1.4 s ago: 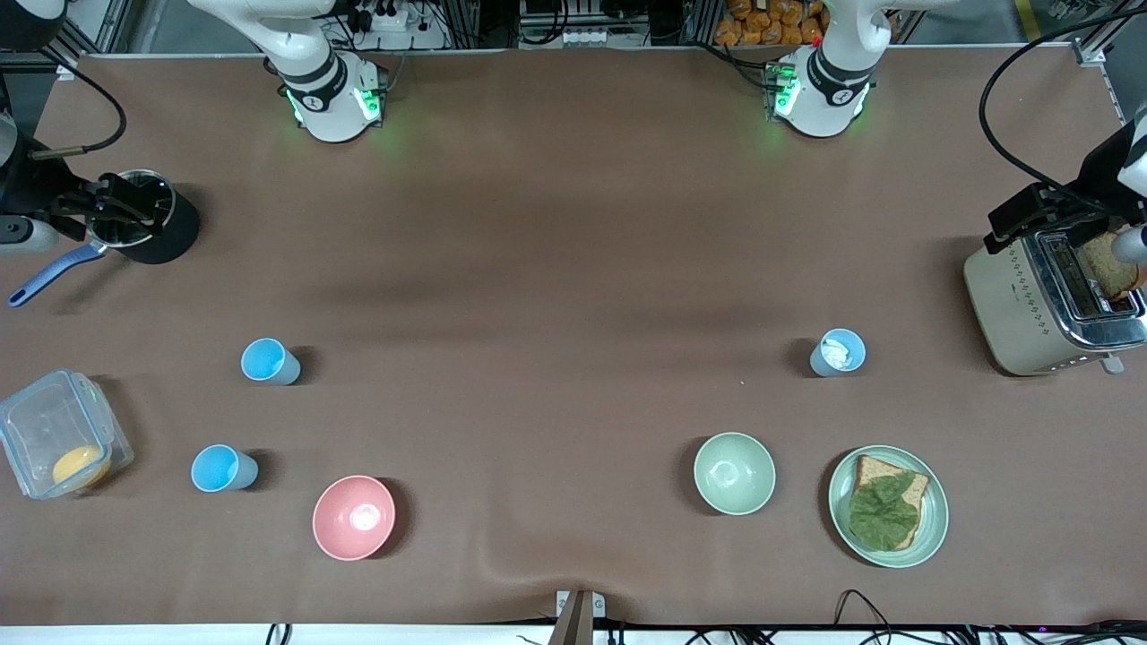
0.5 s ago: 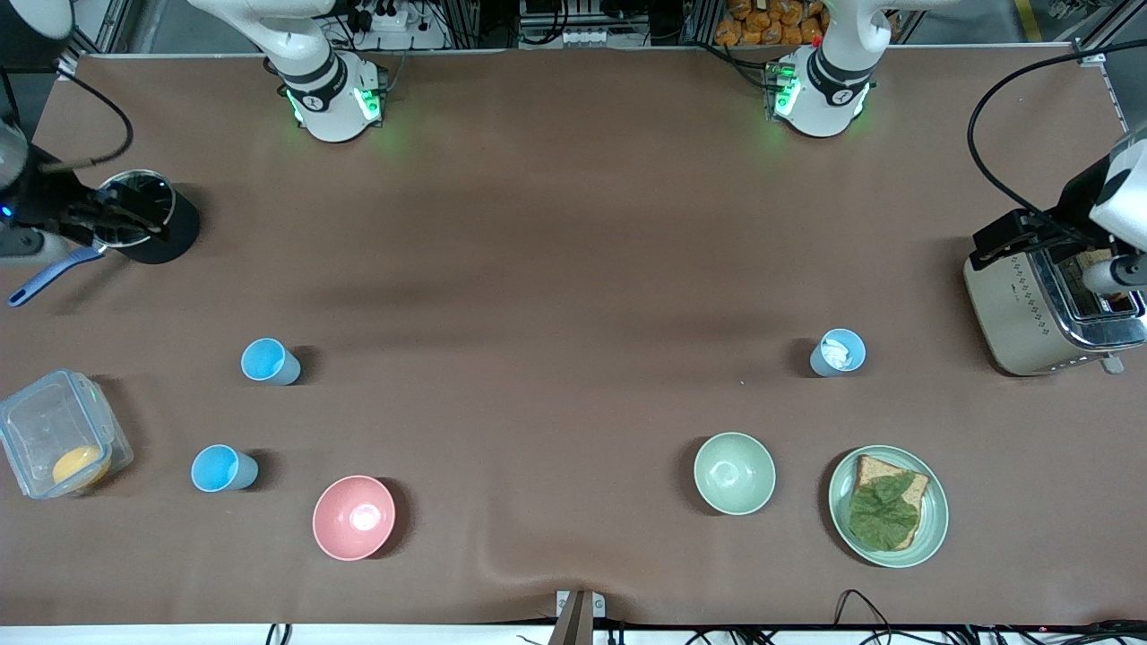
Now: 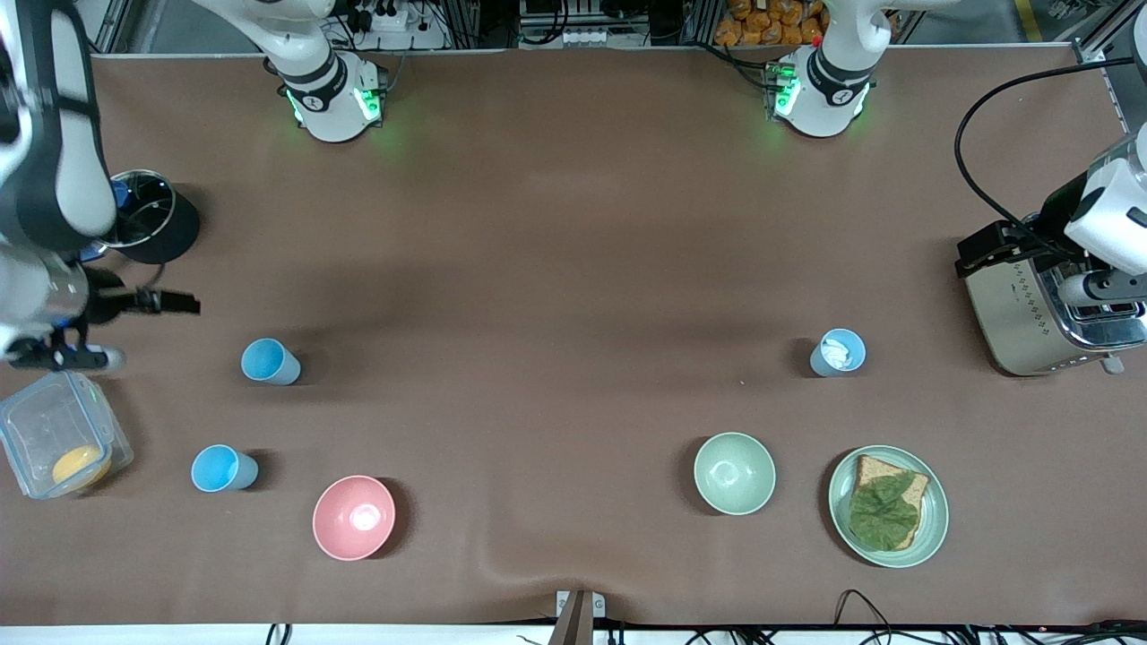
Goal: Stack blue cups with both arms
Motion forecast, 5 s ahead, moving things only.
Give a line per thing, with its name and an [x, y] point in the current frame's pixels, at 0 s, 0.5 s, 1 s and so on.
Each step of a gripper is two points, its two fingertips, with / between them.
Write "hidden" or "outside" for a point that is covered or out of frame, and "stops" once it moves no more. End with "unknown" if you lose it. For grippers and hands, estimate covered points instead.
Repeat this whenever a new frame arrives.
robot's right gripper: [142, 305]/[196, 306] [192, 347]/[239, 347] [213, 356]/[259, 355] [220, 357]/[265, 356] [224, 357]/[268, 357] [236, 359]/[253, 358] [242, 358]/[245, 358] [248, 353]/[250, 352] [262, 351]/[264, 350] stops

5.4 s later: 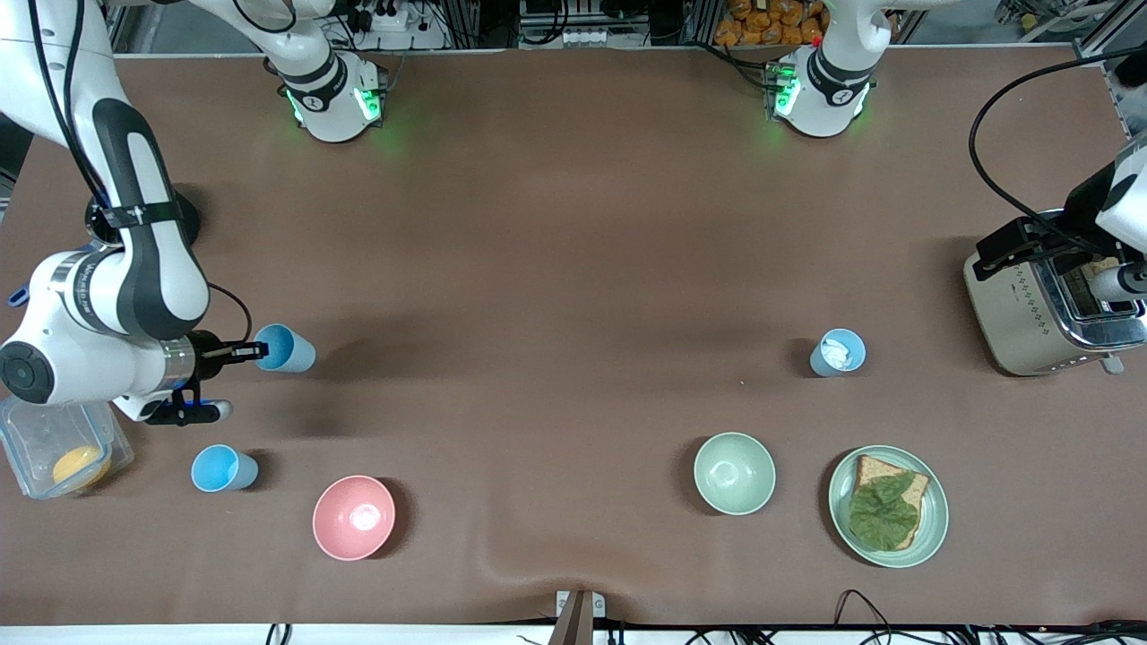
empty blue cup: [285, 348] [285, 348] [282, 348] [279, 348] [278, 348] [279, 348] [279, 348] [280, 348] [280, 337] [280, 312] [286, 302]
pale blue cup with white contents: [837, 353] [837, 353] [837, 353] [837, 353] [837, 353] [837, 353] [837, 353] [799, 355] [698, 340] [594, 314] [554, 306]
robot's left gripper: [981, 273]/[1053, 268] [981, 272]/[1054, 267] [945, 299]/[1010, 293] [890, 331]/[946, 326] [861, 352]/[911, 347] [843, 348]/[890, 344] [842, 347]/[867, 345] [827, 355]/[828, 355] [716, 333]/[718, 332] [596, 307]/[597, 306] [564, 296]/[571, 292]
robot's right gripper: [263, 349]/[265, 349] [263, 348]/[264, 348] [259, 348]/[261, 348] [258, 348]/[260, 348] [258, 348]/[260, 348] [258, 348]/[260, 348] [259, 348]/[261, 348] [261, 348]/[262, 348] [262, 339]/[264, 339] [257, 306]/[259, 306] [265, 306]/[267, 305]

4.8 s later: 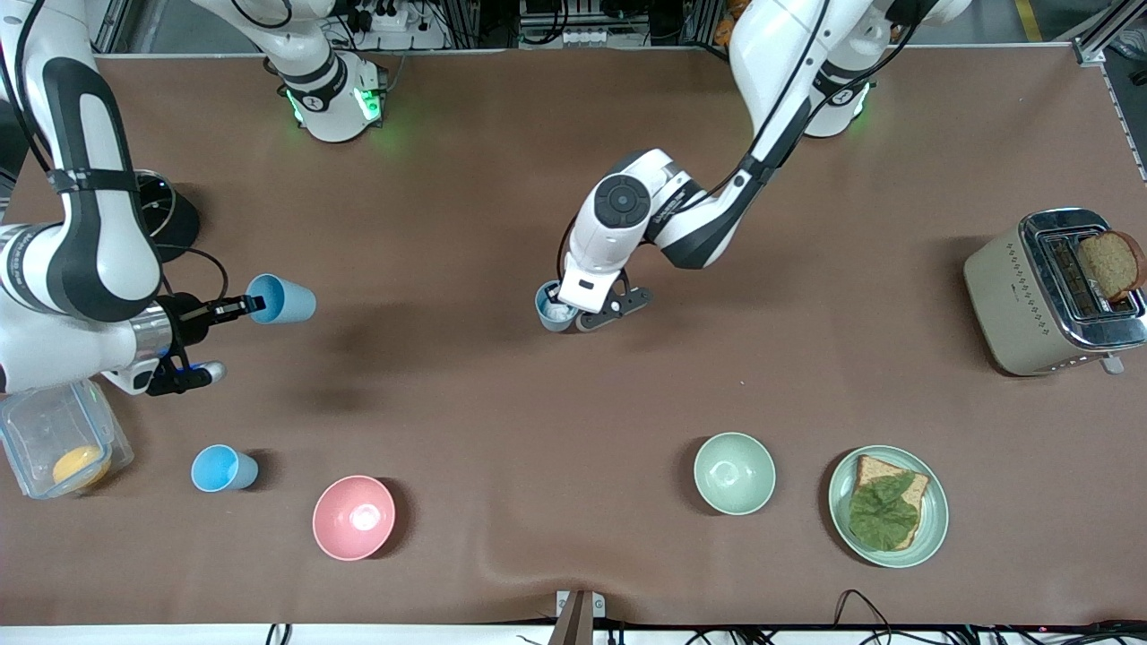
empty blue cup: [280, 299] [292, 304] [305, 310] [299, 294] [342, 291] [415, 304] [485, 293] [551, 271] [555, 278] [552, 287] [550, 294]
robot's left gripper: [573, 297]/[574, 296] [556, 301]/[578, 287] [638, 330]/[687, 303] [863, 340]/[926, 322] [933, 292]/[1006, 278] [962, 284]/[1039, 279] [965, 267]/[1040, 261] stops
robot's right gripper: [260, 302]/[262, 301] [271, 313]/[272, 312] [289, 316]/[291, 315] [270, 297]/[272, 297] [310, 288]/[312, 288] [398, 303]/[400, 303] [482, 270]/[484, 271] [543, 255]/[545, 256] [533, 272]/[535, 273] [533, 281]/[535, 281] [527, 282]/[538, 285]

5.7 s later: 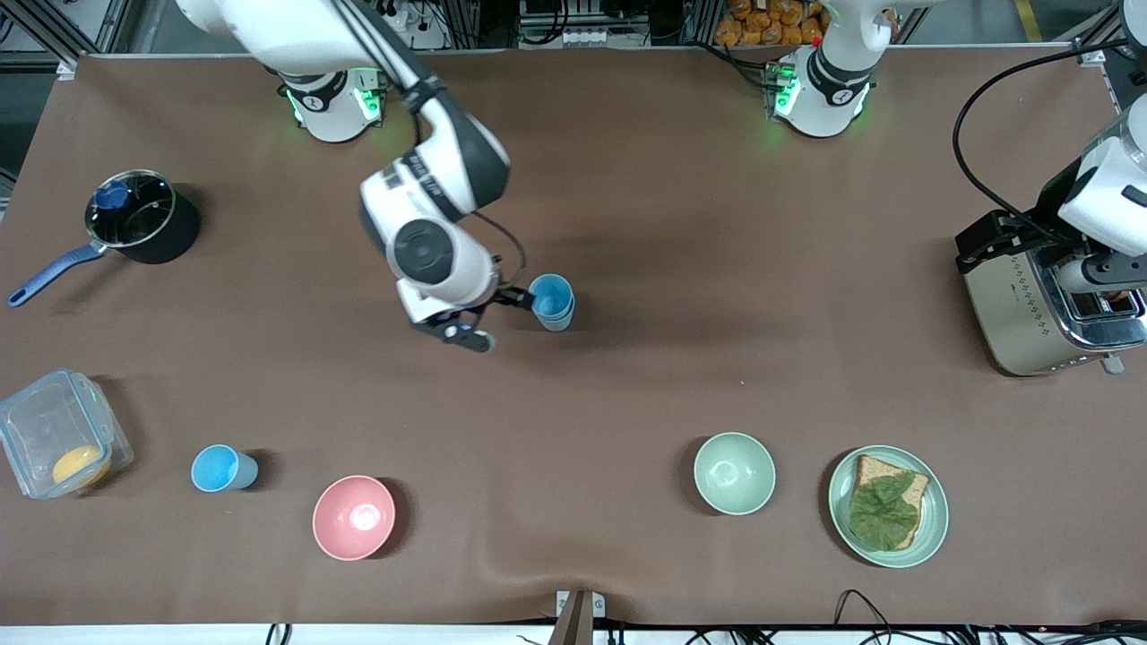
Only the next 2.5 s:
robot's right gripper: [471, 284]/[519, 300] [363, 303]/[415, 311] [236, 300]/[296, 295] [108, 271]/[176, 263] [94, 254]/[163, 251] [88, 254]/[158, 251]

